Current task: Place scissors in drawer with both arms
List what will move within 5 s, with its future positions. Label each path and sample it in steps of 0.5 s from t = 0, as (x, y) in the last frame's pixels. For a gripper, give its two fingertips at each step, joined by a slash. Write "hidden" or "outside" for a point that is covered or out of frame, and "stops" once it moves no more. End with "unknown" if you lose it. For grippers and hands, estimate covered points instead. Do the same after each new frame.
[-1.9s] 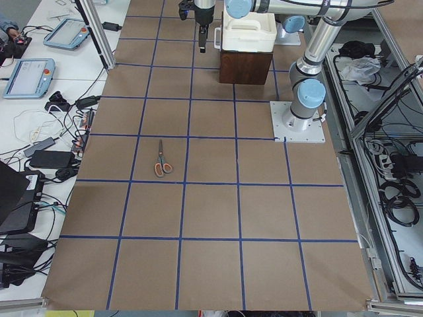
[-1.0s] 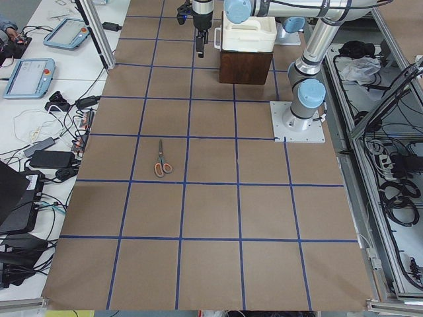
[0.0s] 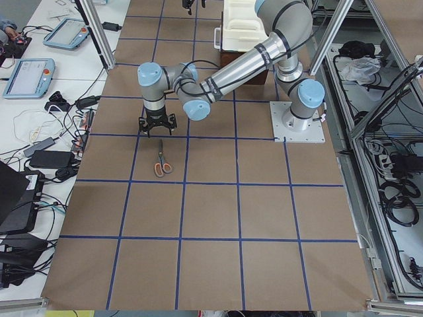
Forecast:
orange-handled scissors: (162, 159) (162, 159) (162, 159) (162, 159) (162, 159) (162, 159) (162, 157) (160, 146) (158, 135) (158, 122) (165, 102)
robot's left gripper: (151, 135)/(171, 132) (144, 150)/(162, 153) (142, 154)/(160, 157) (148, 156)/(165, 156) (151, 157)/(167, 157) (154, 158)/(167, 158) (156, 159)/(164, 159) (158, 159)/(164, 159) (156, 146)/(162, 146) (157, 115)/(164, 116) (166, 79)/(173, 80)
robot's right gripper: (194, 16)/(206, 9) (194, 31)/(208, 25) (195, 36)/(210, 32) (198, 40)/(213, 36) (201, 42)/(216, 37) (203, 42)/(217, 38) (204, 42)/(218, 37) (206, 43)/(220, 37) (206, 45)/(220, 39) (207, 46)/(221, 41) (209, 48)/(222, 42)

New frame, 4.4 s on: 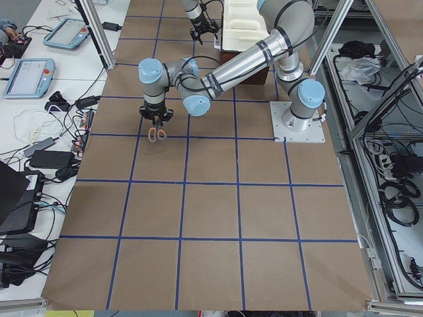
orange-handled scissors: (157, 126) (163, 106) (170, 86) (176, 65) stops
wooden drawer with white handle: (235, 42) (235, 42) (235, 42) (235, 42) (233, 42) (230, 42) (225, 42) (222, 42) (218, 42) (216, 42) (213, 42)
robot's left gripper: (156, 121)/(163, 121) (163, 87)/(170, 88) (174, 65)/(180, 66) stops
robot's right gripper: (207, 46)/(221, 40) (209, 48)/(222, 42) (207, 48)/(220, 42) (204, 48)/(217, 43) (201, 49)/(215, 43) (198, 49)/(212, 44) (194, 49)/(208, 44) (191, 50)/(205, 45) (187, 49)/(201, 45) (185, 48)/(200, 43) (183, 47)/(198, 43)

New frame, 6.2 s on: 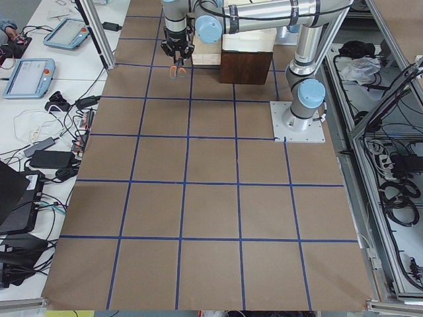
orange-handled scissors: (178, 65) (178, 65) (178, 65) (178, 65) (183, 58) (194, 42) (200, 35) (201, 36) (202, 38) (204, 40) (205, 42)
robot's left gripper: (176, 64)/(183, 65) (176, 64)/(183, 65) (176, 64)/(183, 65) (176, 63)/(183, 64) (180, 54)/(187, 54) (191, 39)/(197, 40) (198, 33)/(204, 34) (197, 37)/(202, 37) (200, 37)/(205, 37) (202, 40)/(207, 40) (203, 44)/(208, 44)
robot's right gripper: (178, 47)/(193, 42) (177, 47)/(191, 43) (176, 47)/(190, 43) (176, 41)/(190, 37) (177, 28)/(191, 22) (179, 7)/outside outside outside outside stops

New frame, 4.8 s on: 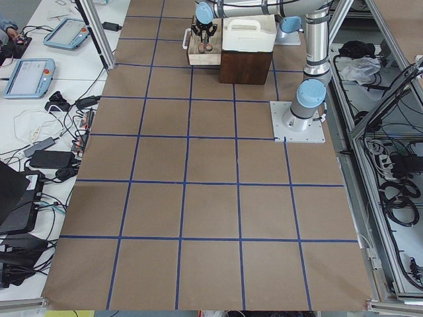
robot's left gripper: (203, 43)/(208, 44) (204, 45)/(209, 45) (204, 47)/(209, 47) (205, 47)/(210, 47) (202, 47)/(213, 47) (198, 43)/(214, 43) (188, 29)/(204, 28) (176, 23)/(194, 20) (174, 45)/(185, 35) (193, 51)/(196, 39) (200, 48)/(202, 35)

